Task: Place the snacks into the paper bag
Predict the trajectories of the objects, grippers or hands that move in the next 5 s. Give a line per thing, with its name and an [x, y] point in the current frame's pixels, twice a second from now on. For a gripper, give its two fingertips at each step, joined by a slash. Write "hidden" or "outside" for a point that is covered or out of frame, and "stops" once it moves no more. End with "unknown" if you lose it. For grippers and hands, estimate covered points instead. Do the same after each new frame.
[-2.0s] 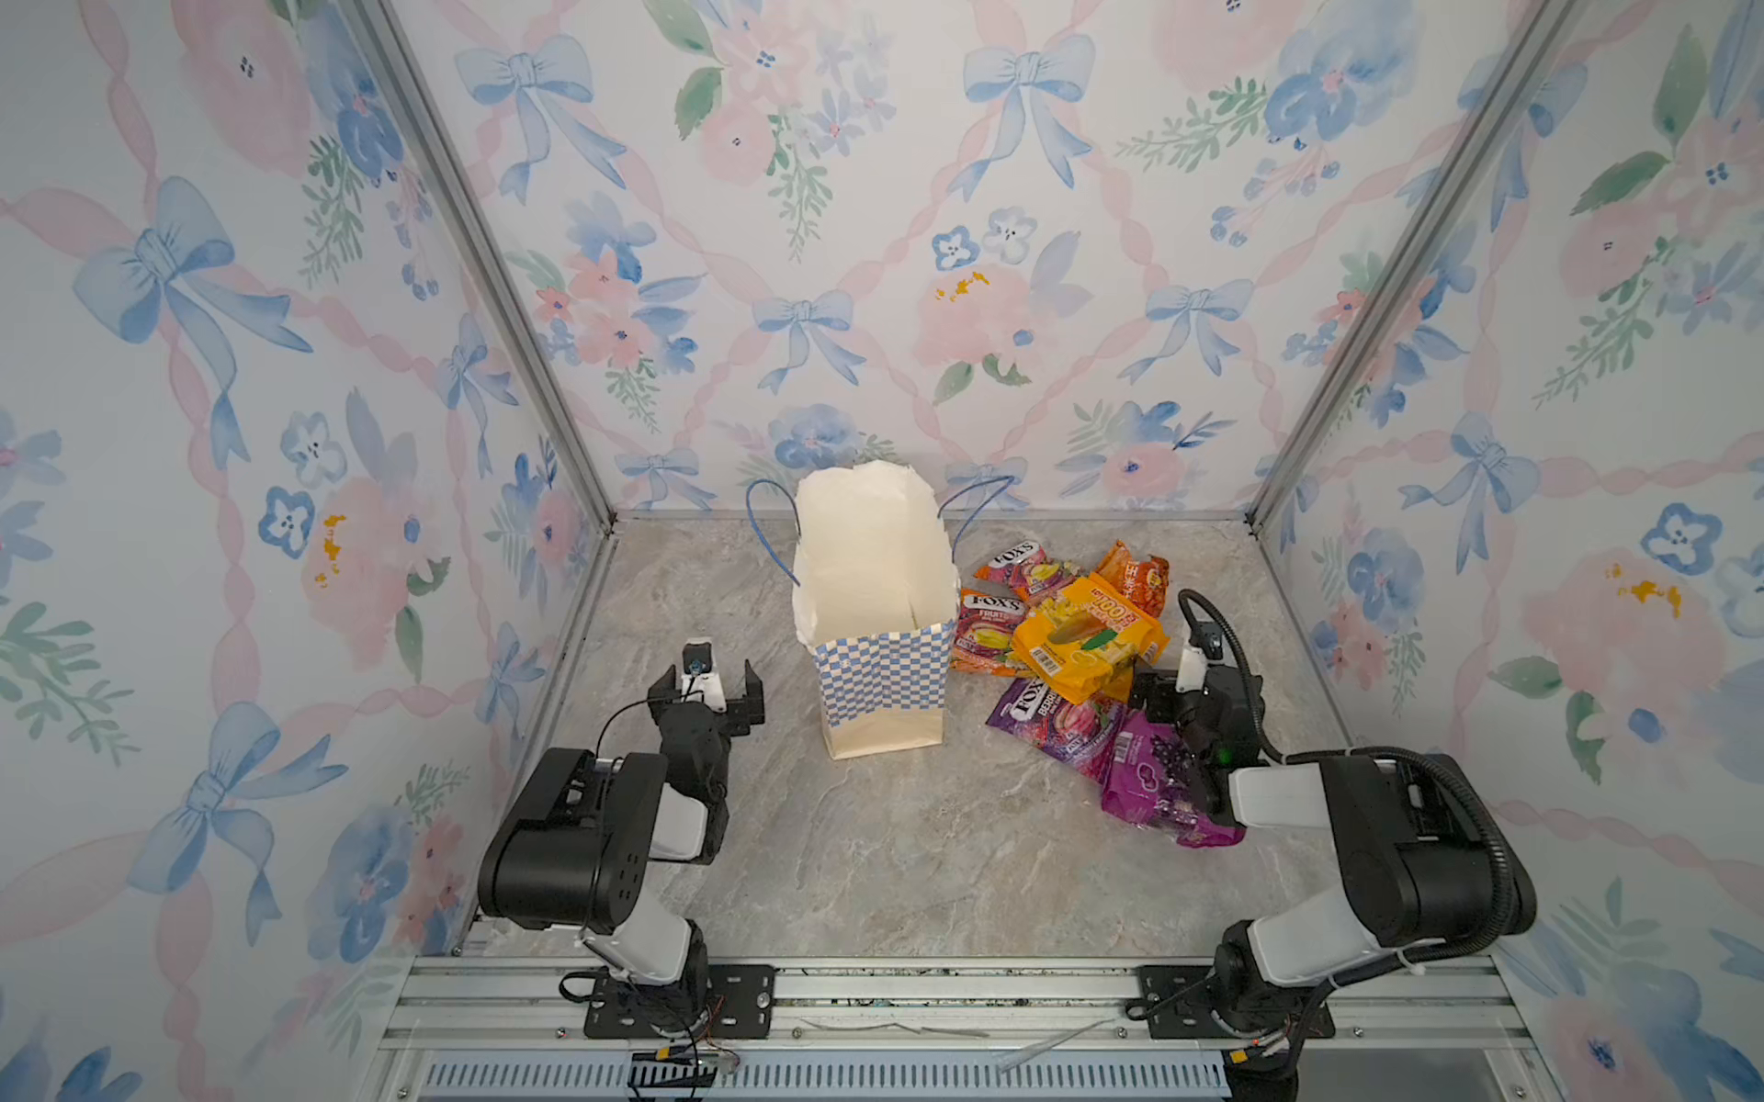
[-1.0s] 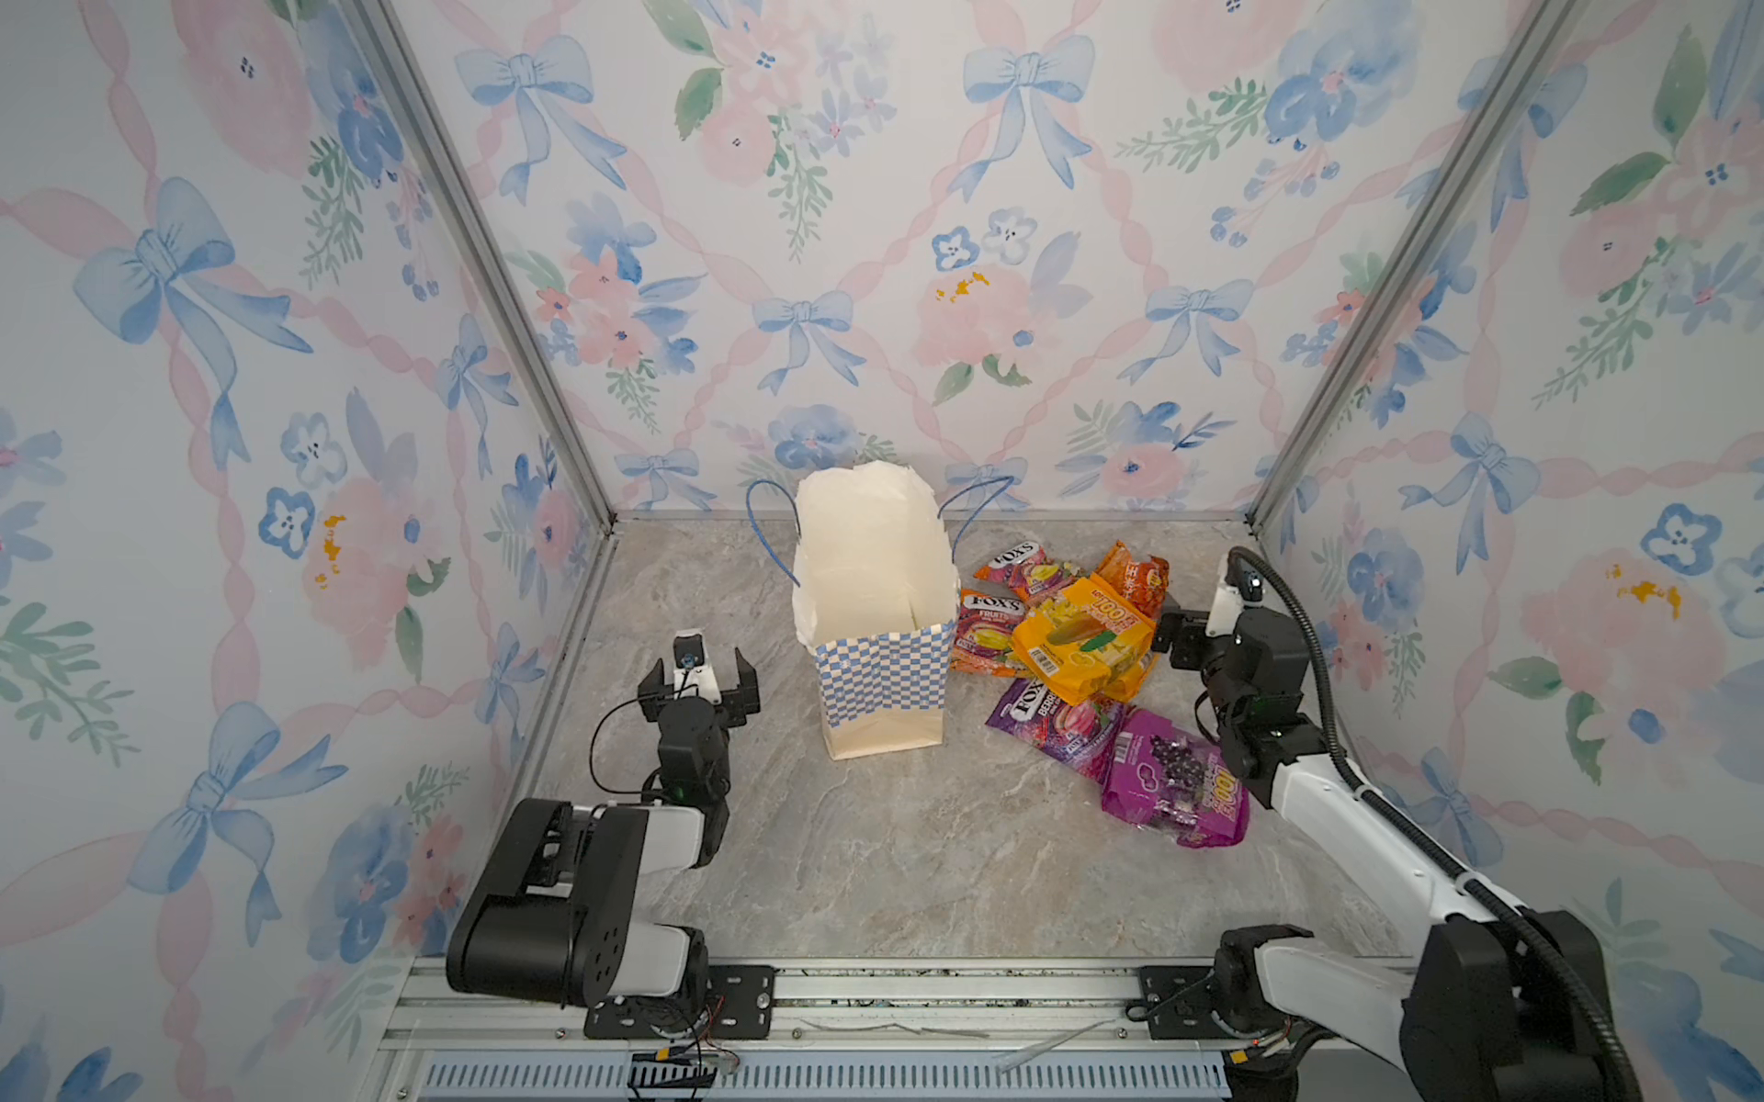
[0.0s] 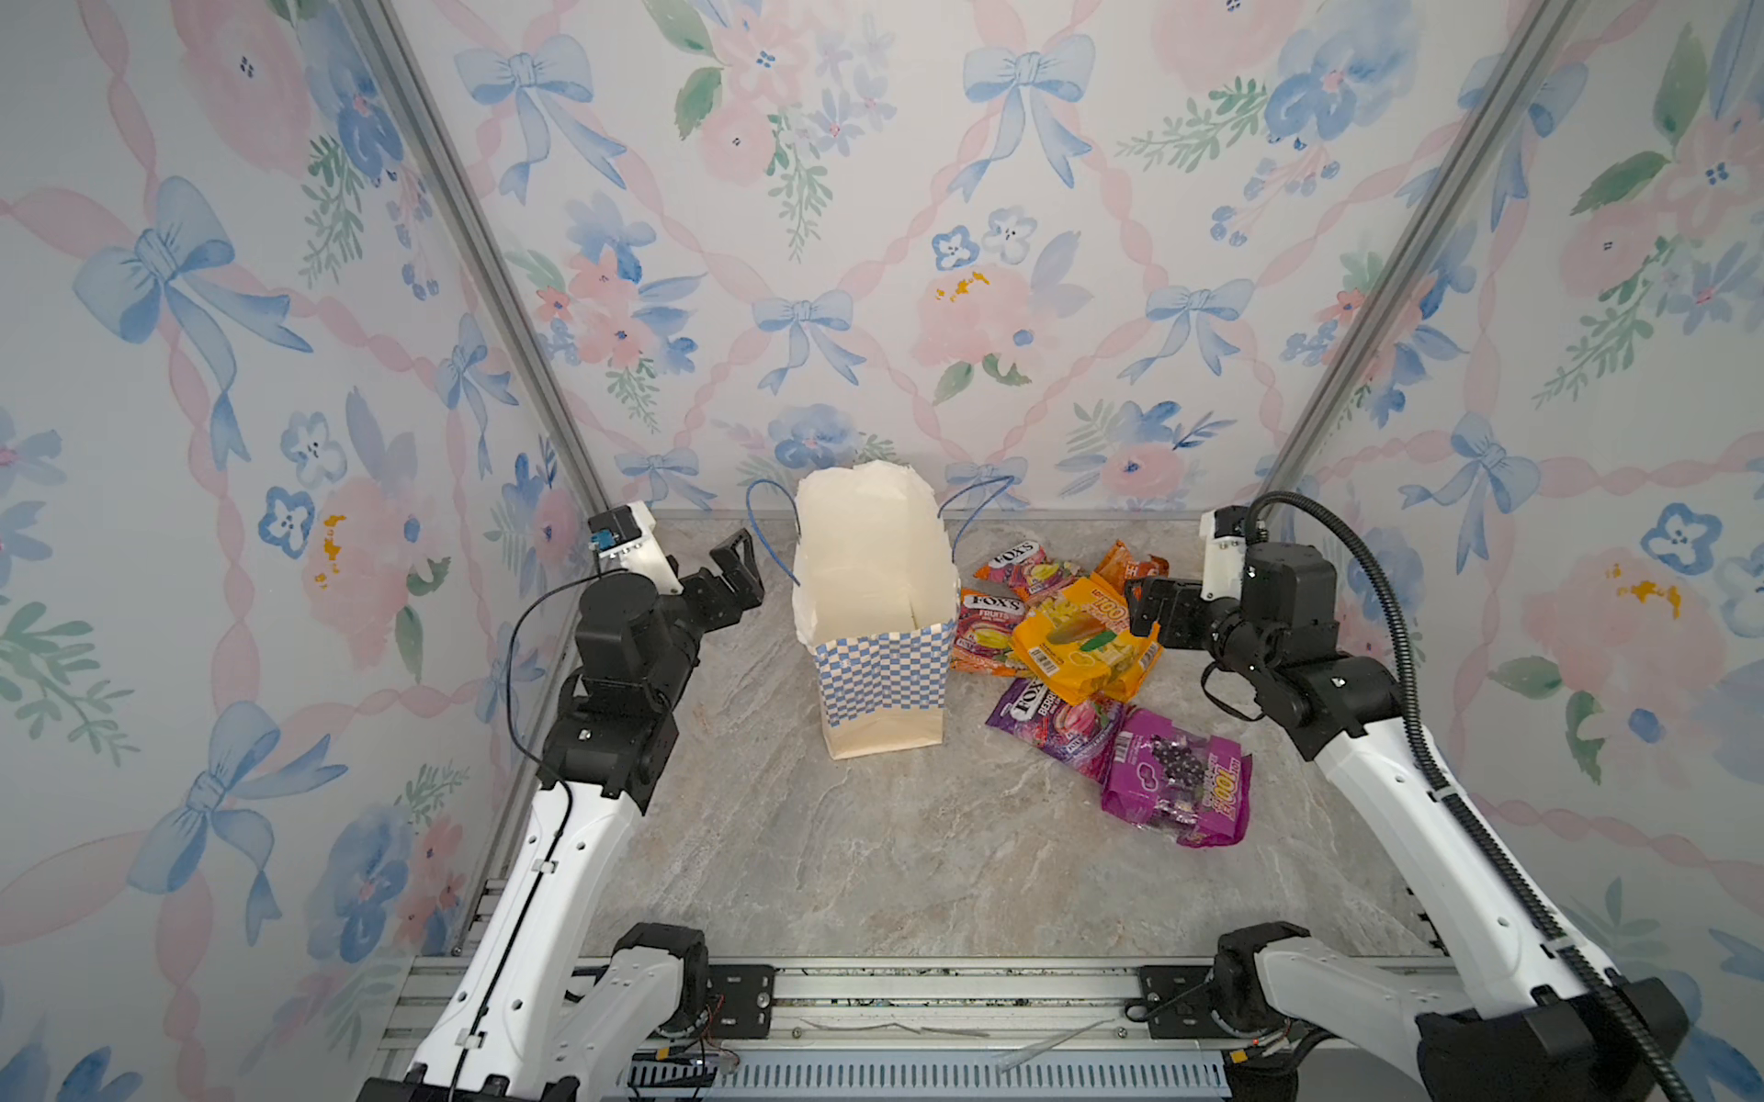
robot's left gripper: [677, 559]/[745, 535] [741, 569]/[802, 550] [775, 579]/[836, 562] [768, 587]/[831, 569] [775, 585]/[821, 571] [785, 582]/[814, 573] [798, 578]/[809, 575] stops
robot's right gripper: [1126, 585]/[1197, 590] [1135, 582]/[1209, 591] [1132, 587]/[1206, 596] [1126, 590]/[1200, 599] [1123, 591]/[1196, 601] [1123, 591]/[1196, 601] [1122, 593]/[1194, 604] [1112, 597]/[1183, 609] [1109, 615]/[1177, 633] [1119, 615]/[1185, 639] [1099, 633]/[1158, 663]

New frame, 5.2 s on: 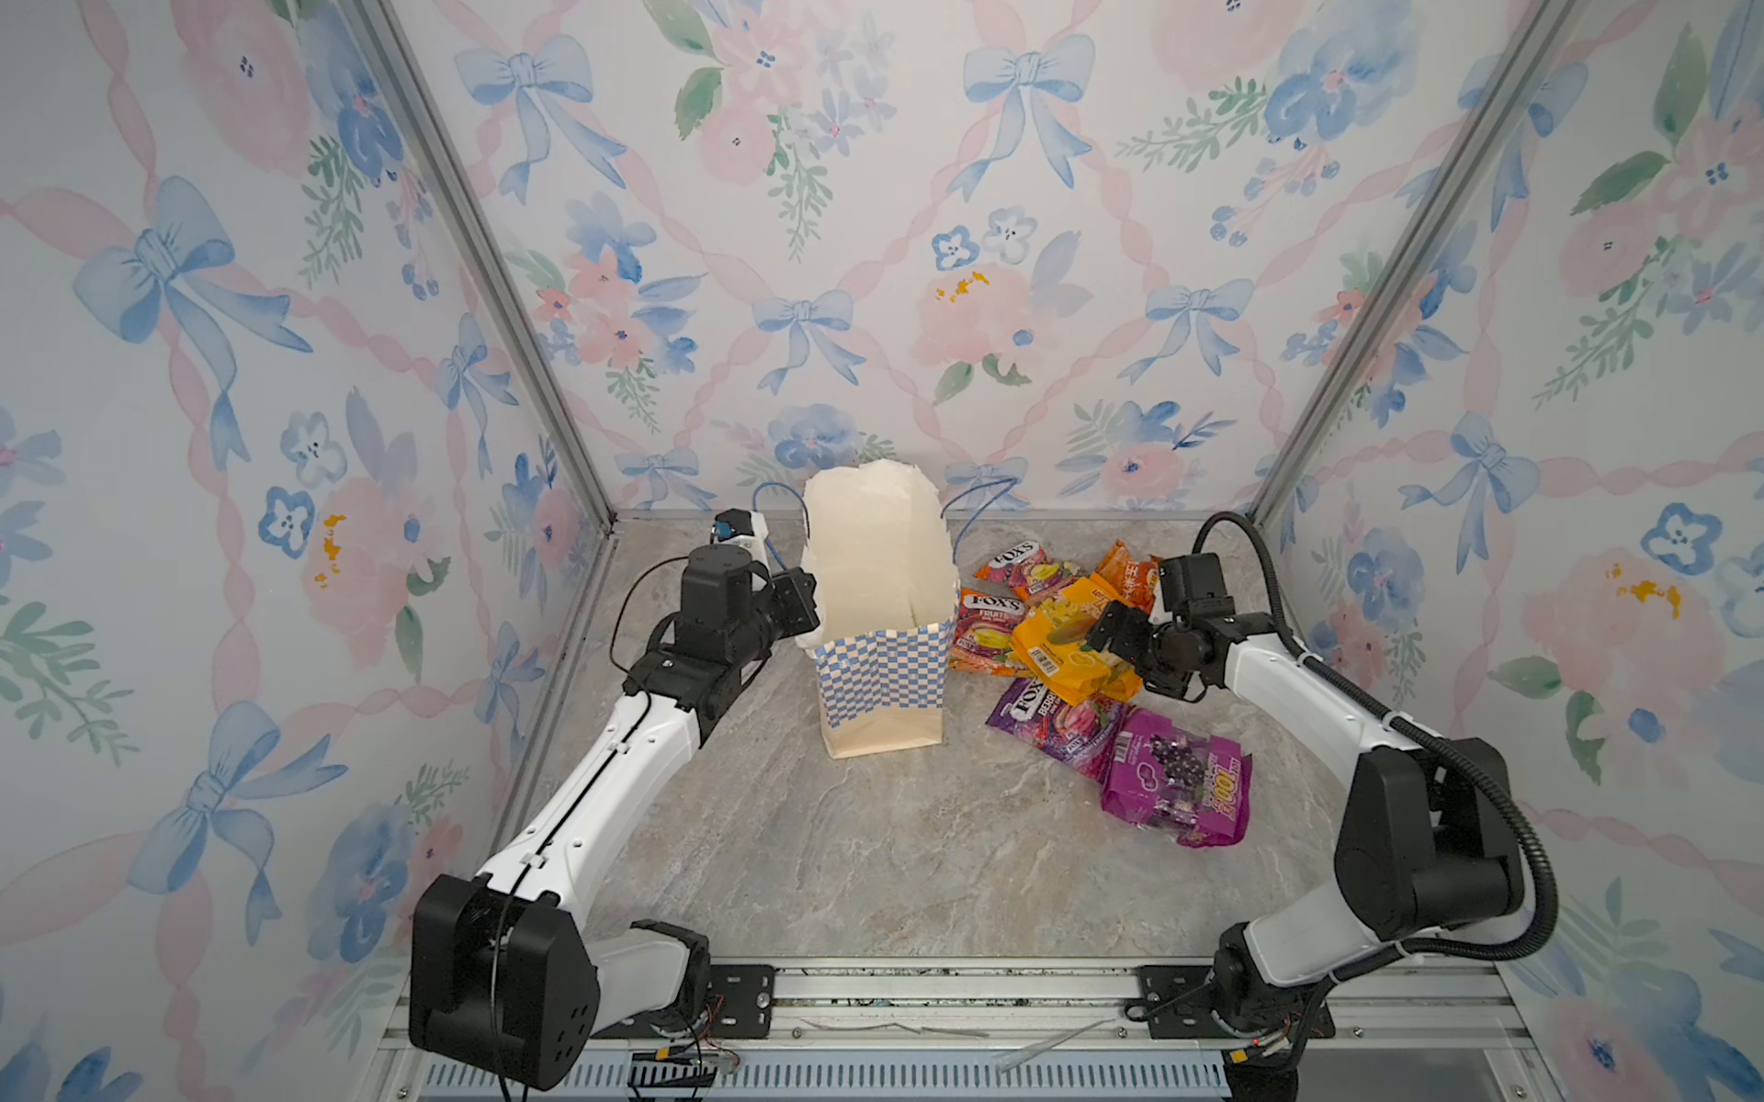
yellow snack bag: [1083, 634] [1081, 632] [1078, 631] [1075, 628] [1073, 630] [1076, 633] [1085, 588] [1050, 505] [976, 438] [914, 481] [891, 530]
robot's right gripper: [1090, 635]/[1144, 669] [1068, 650]/[1116, 688] [1048, 647]/[1088, 687] [1055, 652]/[1077, 675] [1061, 655]/[1066, 660] [1067, 657]/[1071, 660] [1077, 621]/[1081, 624] [1095, 487]/[1099, 489] [970, 480]/[973, 479] [896, 526]/[900, 525] [896, 558]/[900, 557]

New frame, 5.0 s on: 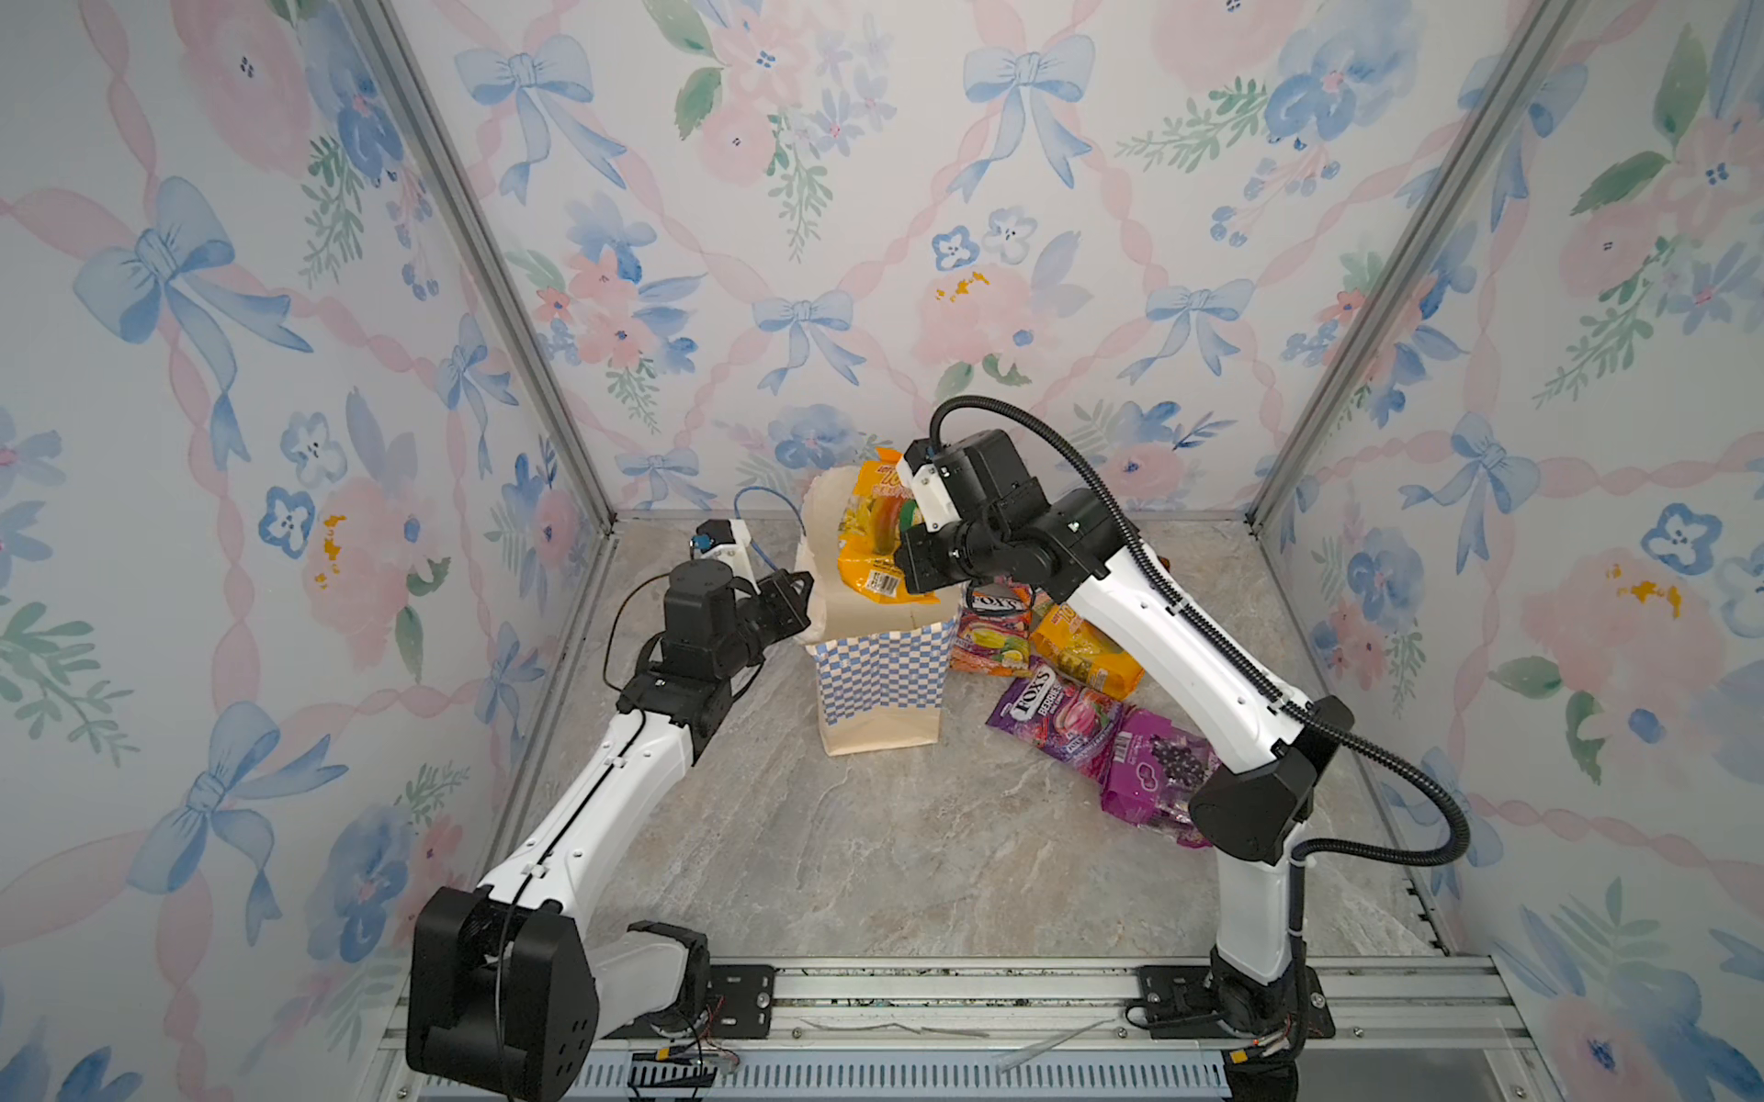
yellow snack bag: [890, 529] [891, 552] [888, 595] [890, 635] stops
robot's right gripper: [895, 558]/[899, 557] [897, 571]/[901, 570] [877, 567]/[901, 560] [867, 574]/[916, 552] [951, 594]/[1015, 552] [1079, 645]/[1155, 632] [1185, 745]/[1267, 782] [1184, 792]/[1249, 849] [1169, 793]/[1218, 858] [1164, 783]/[1202, 850] [1183, 766]/[1211, 836]

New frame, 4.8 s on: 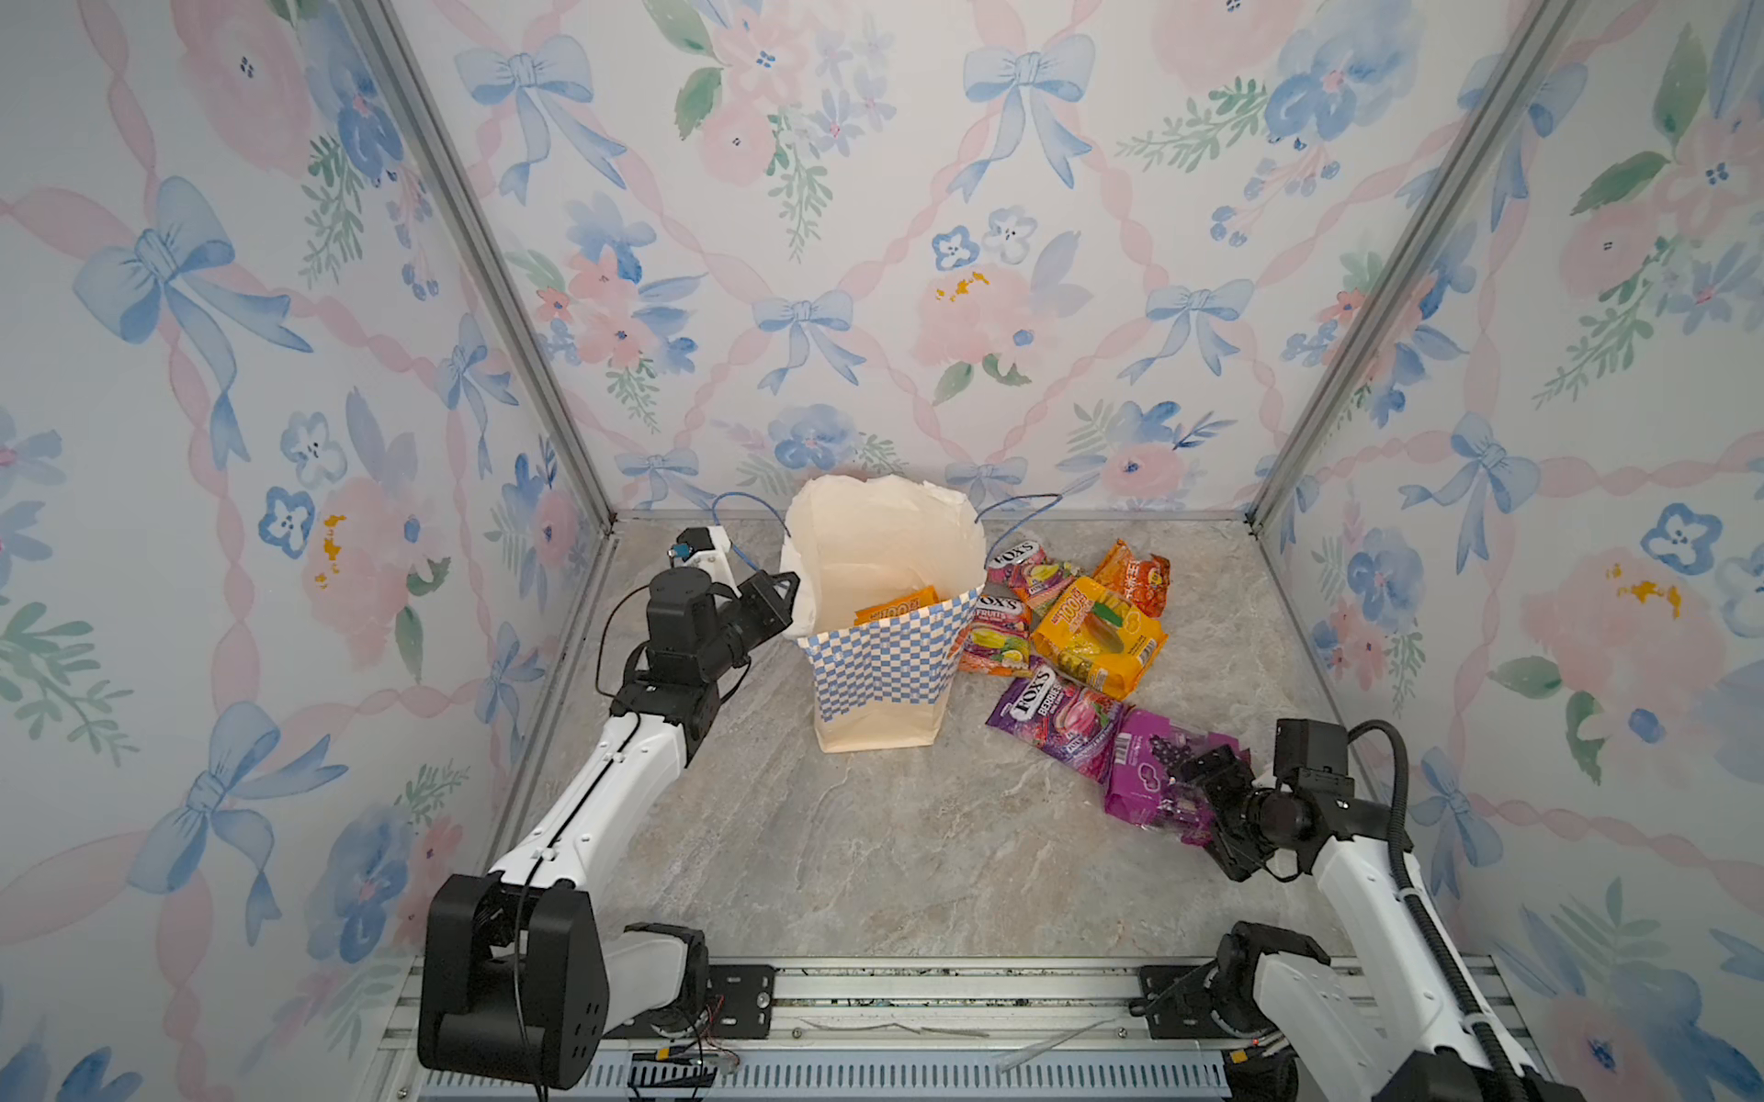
magenta grape snack bag: [1177, 774] [1180, 771] [1180, 766] [1178, 761] [1175, 756] [1175, 749] [1175, 742] [1162, 747] [1158, 752] [1158, 752] [1152, 738]
robot's right gripper: [1173, 771]/[1204, 839] [1188, 765]/[1217, 834] [1190, 746]/[1219, 813] [1198, 748]/[1218, 798] [1213, 767]/[1214, 769] [1219, 757]/[1220, 759] [1218, 737]/[1219, 739] [1205, 751]/[1206, 753] [1186, 739]/[1217, 793] [1179, 740]/[1214, 797] [1171, 713]/[1207, 763]

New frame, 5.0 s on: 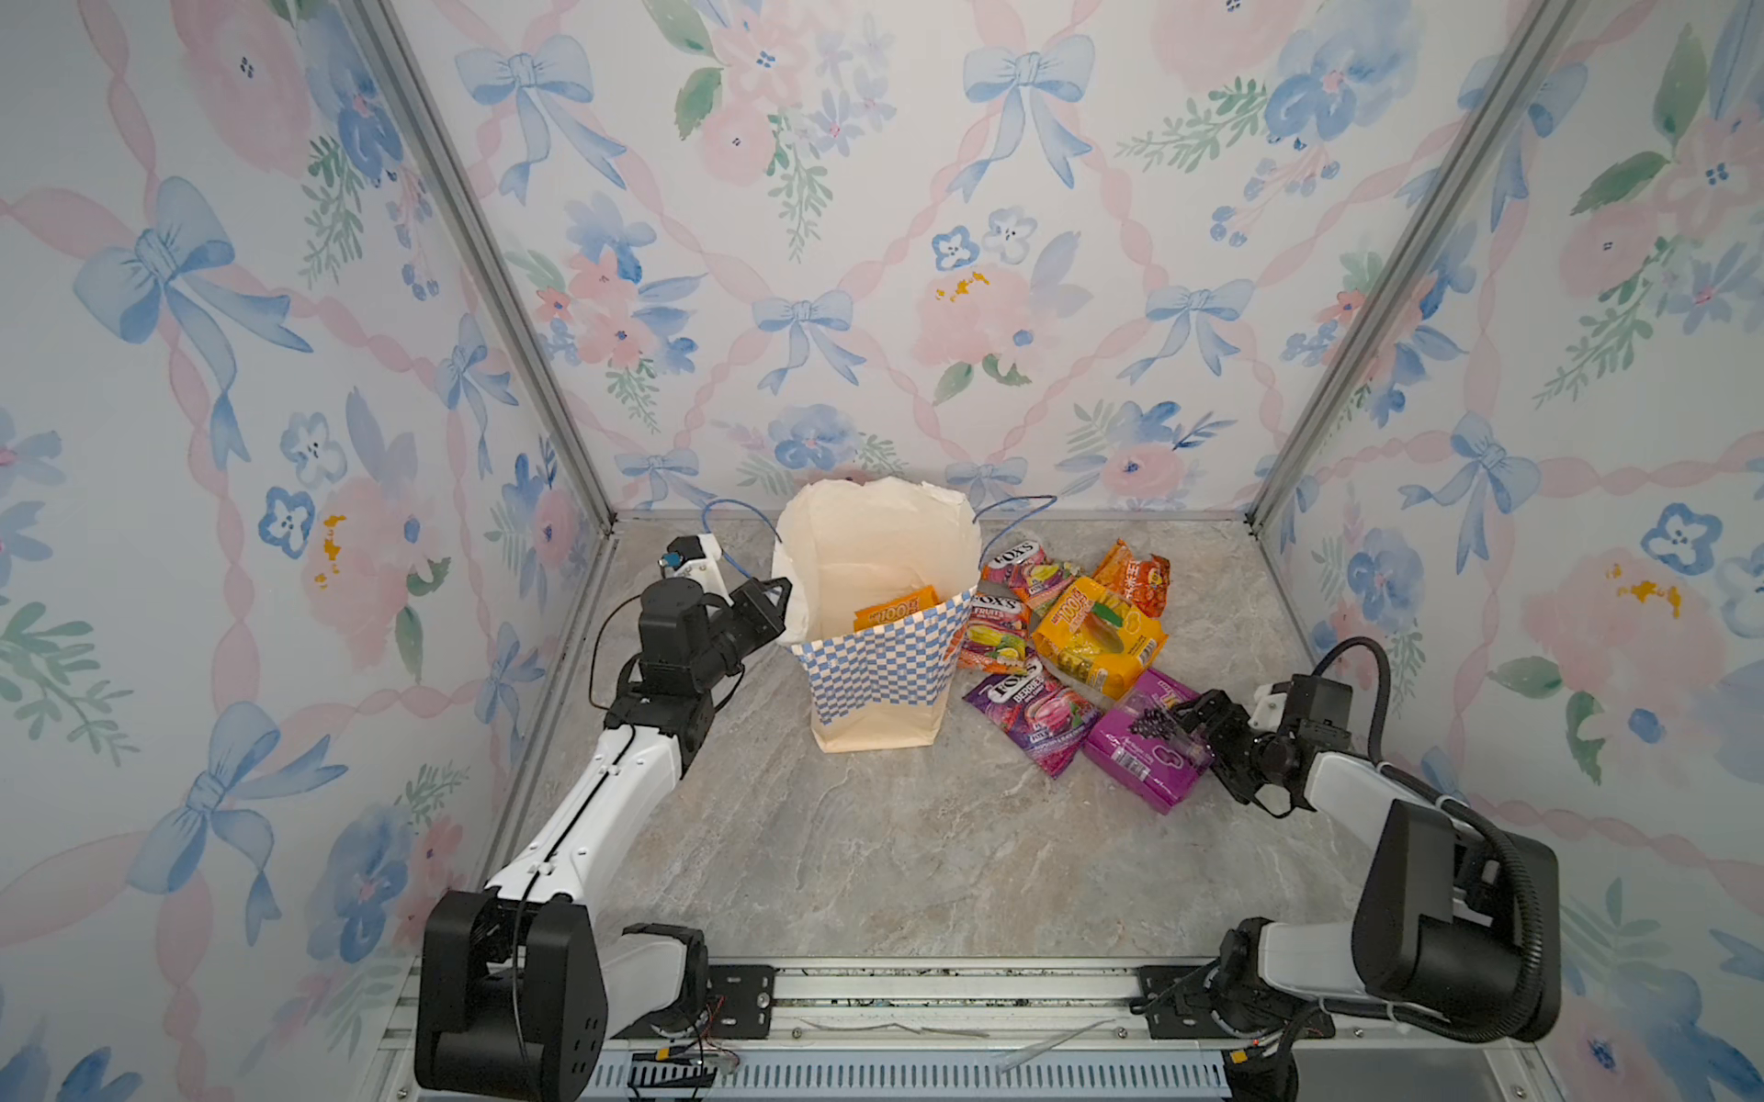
magenta grape snack bag: [1152, 738] [1152, 738] [1155, 738] [1148, 727] [1161, 735] [1195, 698] [1196, 555] [1040, 479] [926, 479] [889, 518] [879, 584]
robot's right gripper: [1171, 713]/[1207, 763] [1167, 716]/[1204, 766] [1156, 739]/[1192, 792] [1148, 718]/[1172, 757] [1163, 716]/[1165, 720] [1193, 726]/[1197, 731] [1214, 536]/[1219, 540] [1002, 423]/[1008, 424] [920, 464]/[926, 465] [880, 503]/[885, 503] [871, 575]/[877, 575]

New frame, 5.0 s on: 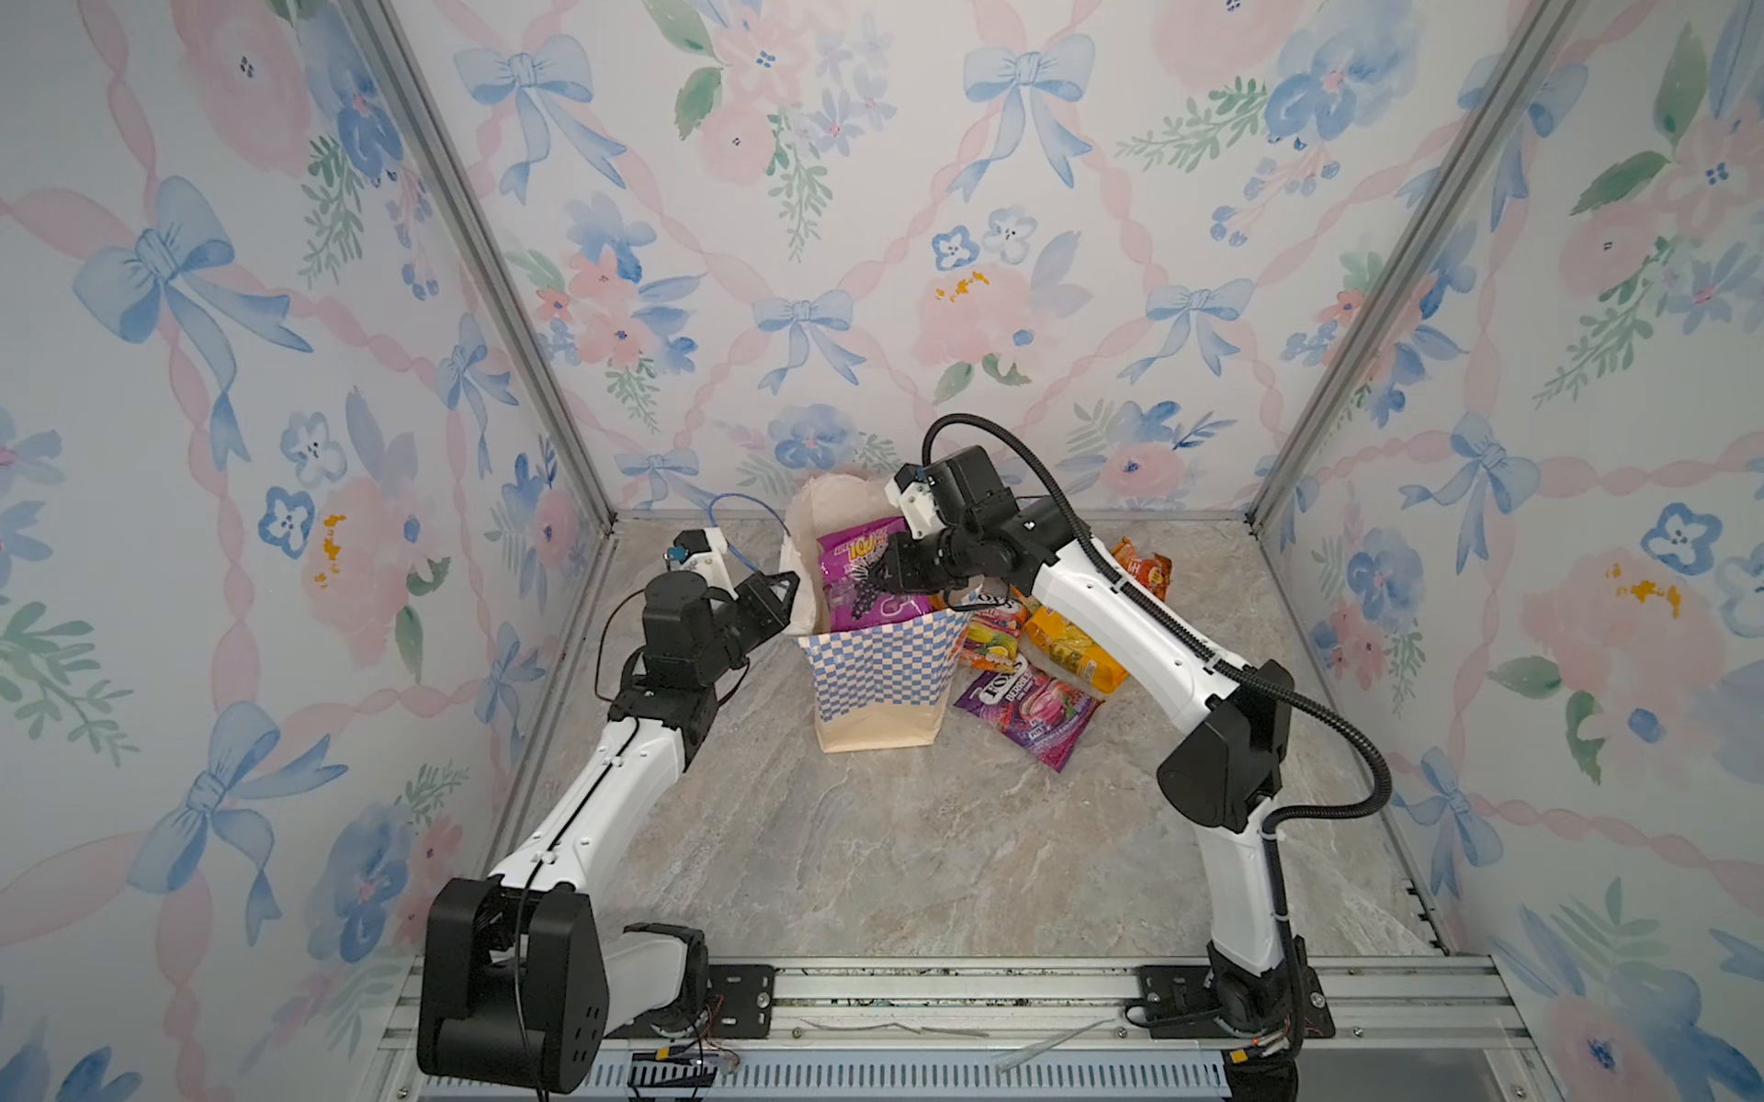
magenta grape snack bag: [879, 584] [881, 601] [877, 622] [879, 653] stops
robot's right gripper: [871, 575]/[877, 575] [873, 595]/[880, 595] [863, 603]/[888, 605] [848, 599]/[890, 597] [909, 598]/[958, 571] [1072, 673]/[1141, 628] [1142, 718]/[1216, 679] [1103, 705]/[1165, 662] [1089, 684]/[1143, 641] [1085, 674]/[1132, 634] [1080, 668]/[1125, 628]

